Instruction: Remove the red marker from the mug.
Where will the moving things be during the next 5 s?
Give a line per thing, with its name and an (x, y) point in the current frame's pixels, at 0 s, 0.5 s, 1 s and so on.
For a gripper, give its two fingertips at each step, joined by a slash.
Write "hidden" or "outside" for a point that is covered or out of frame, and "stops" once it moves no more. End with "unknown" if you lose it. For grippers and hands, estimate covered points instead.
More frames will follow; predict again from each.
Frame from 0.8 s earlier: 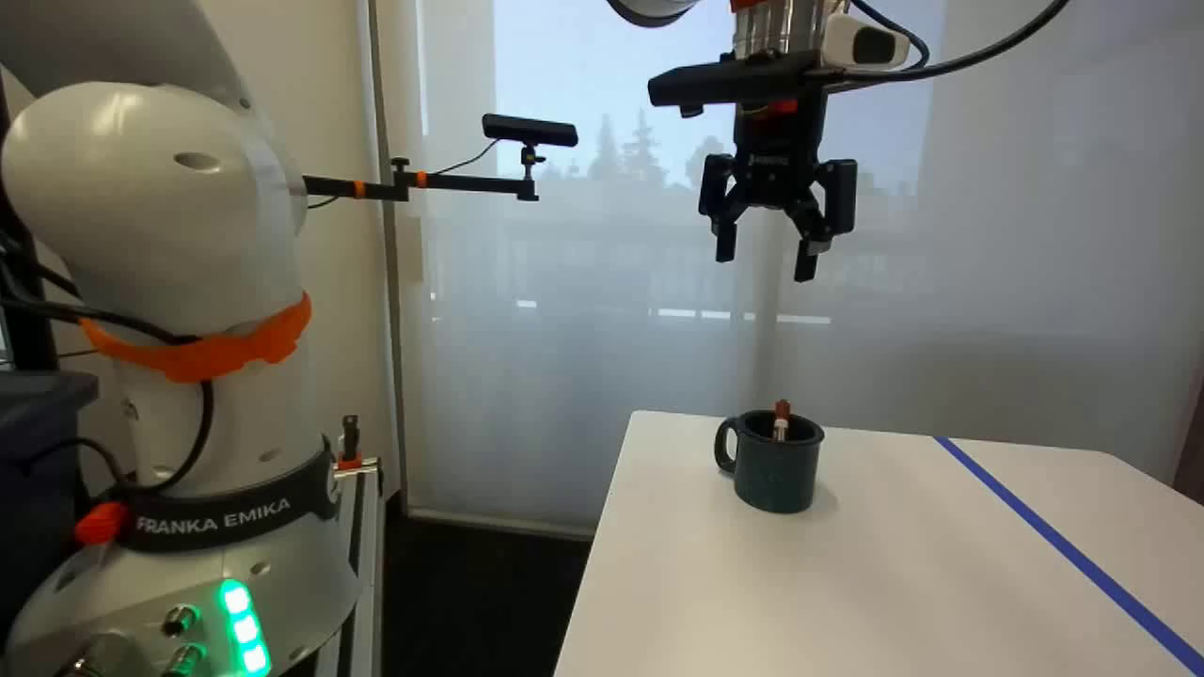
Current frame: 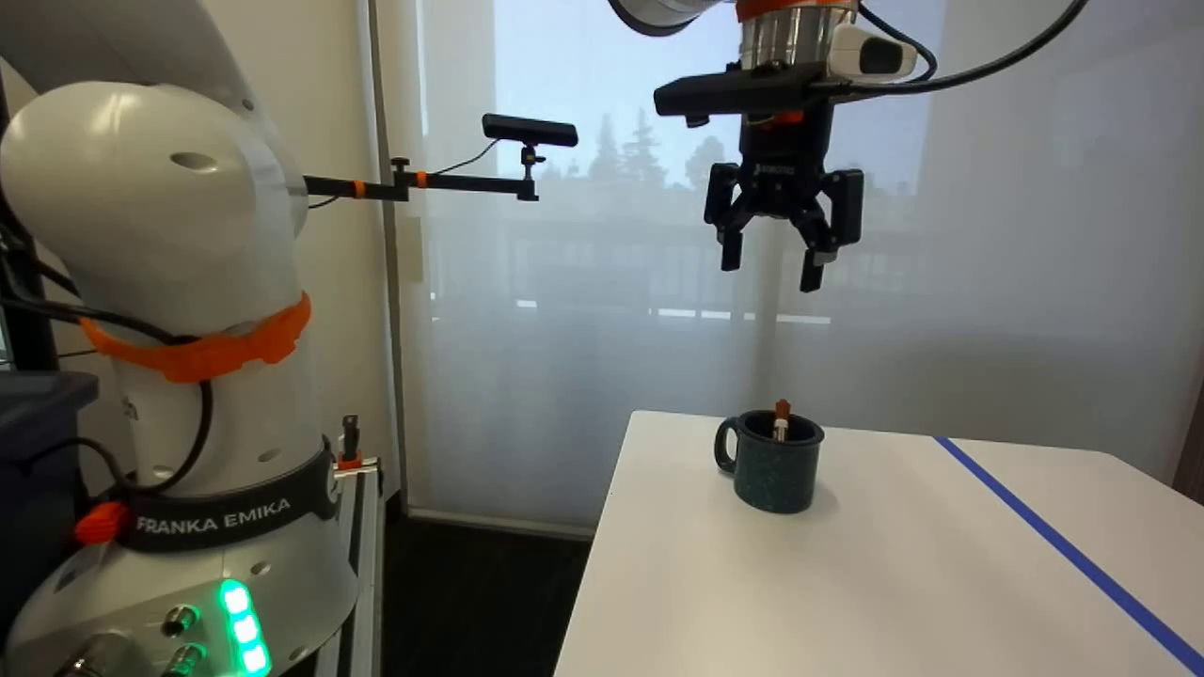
gripper: (809, 292)/(734, 273) (838, 318)/(762, 299) (838, 334)/(765, 314) (836, 359)/(765, 340) (846, 385)/(774, 365) (838, 398)/(767, 377) (836, 412)/(764, 392) (819, 415)/(749, 397) (801, 418)/(751, 406) (788, 424)/(760, 417) (798, 426)/(760, 417)

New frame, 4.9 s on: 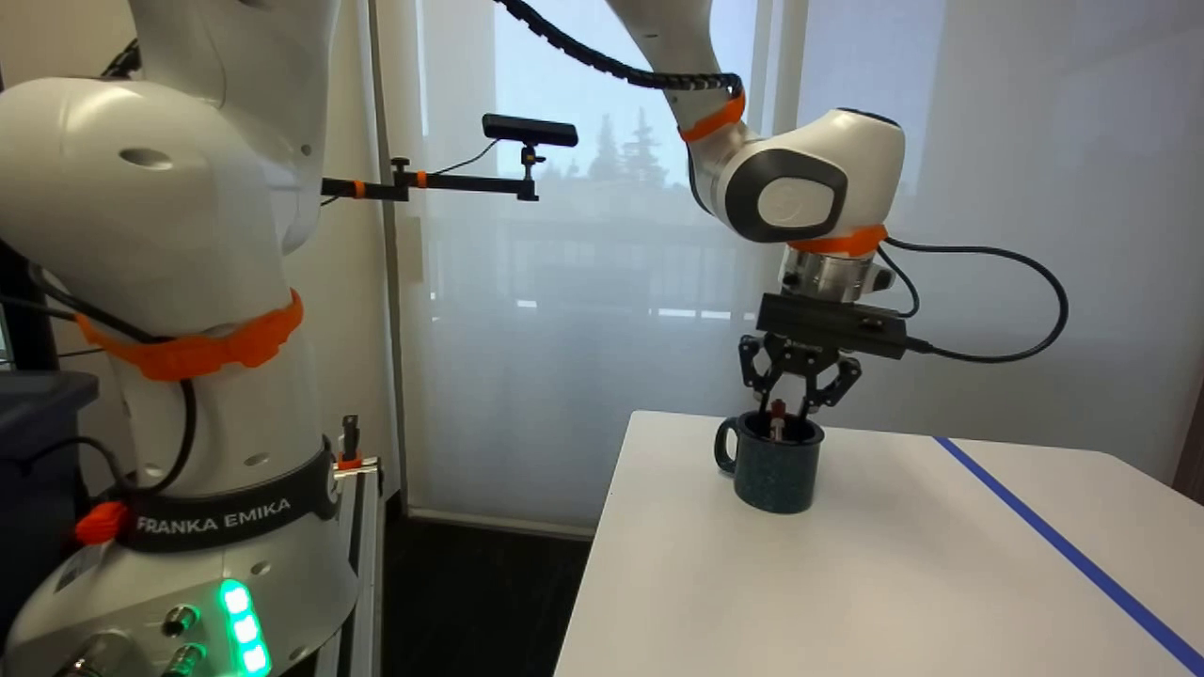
red and white marker: (775, 446) (780, 447) (785, 446) (787, 434) (796, 404) (824, 392) (838, 422) (842, 463) (849, 503) (863, 526) (869, 537)
gripper: (797, 426)/(761, 417) (800, 432)/(762, 423) (800, 435)/(782, 431) (802, 424)/(788, 421) (804, 386)/(789, 382) (843, 375)/(826, 369) (861, 410)/(844, 401) (862, 457)/(846, 446) (873, 490)/(858, 479) (888, 511)/(871, 498) (913, 529)/(857, 484)

